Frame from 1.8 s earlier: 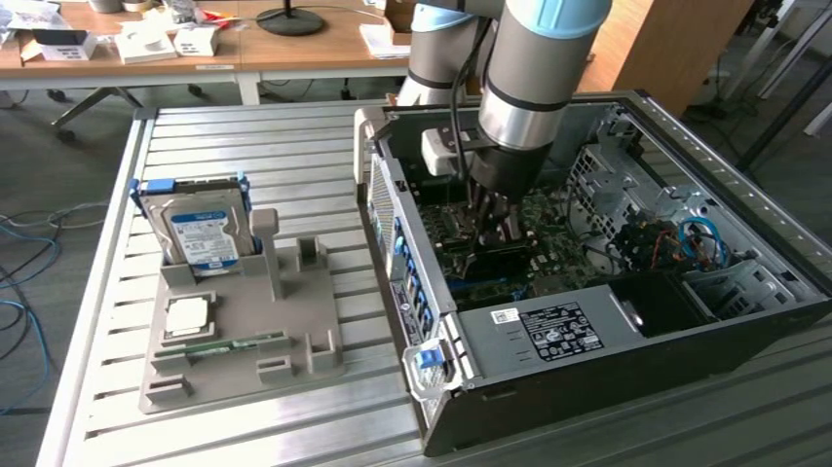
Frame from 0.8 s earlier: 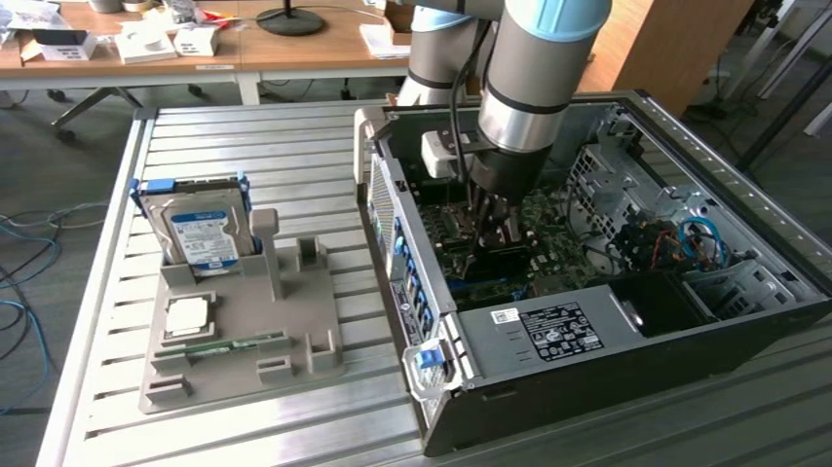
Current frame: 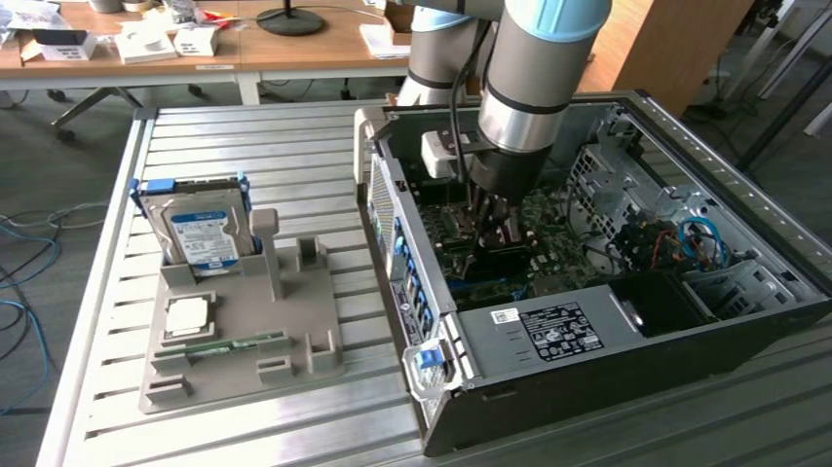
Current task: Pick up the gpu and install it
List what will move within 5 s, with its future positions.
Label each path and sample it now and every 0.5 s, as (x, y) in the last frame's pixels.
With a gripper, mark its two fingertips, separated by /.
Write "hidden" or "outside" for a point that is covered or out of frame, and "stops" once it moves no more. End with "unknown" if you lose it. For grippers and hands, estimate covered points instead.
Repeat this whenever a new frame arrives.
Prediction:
gripper: (479, 250)/(479, 250) (479, 250)/(479, 250) (479, 250)/(479, 250) (480, 248)/(480, 249) (480, 246)/(480, 246) (482, 242)/(482, 242) (485, 236)/(485, 237) (487, 231)/(487, 231) (489, 227)/(489, 228) stops

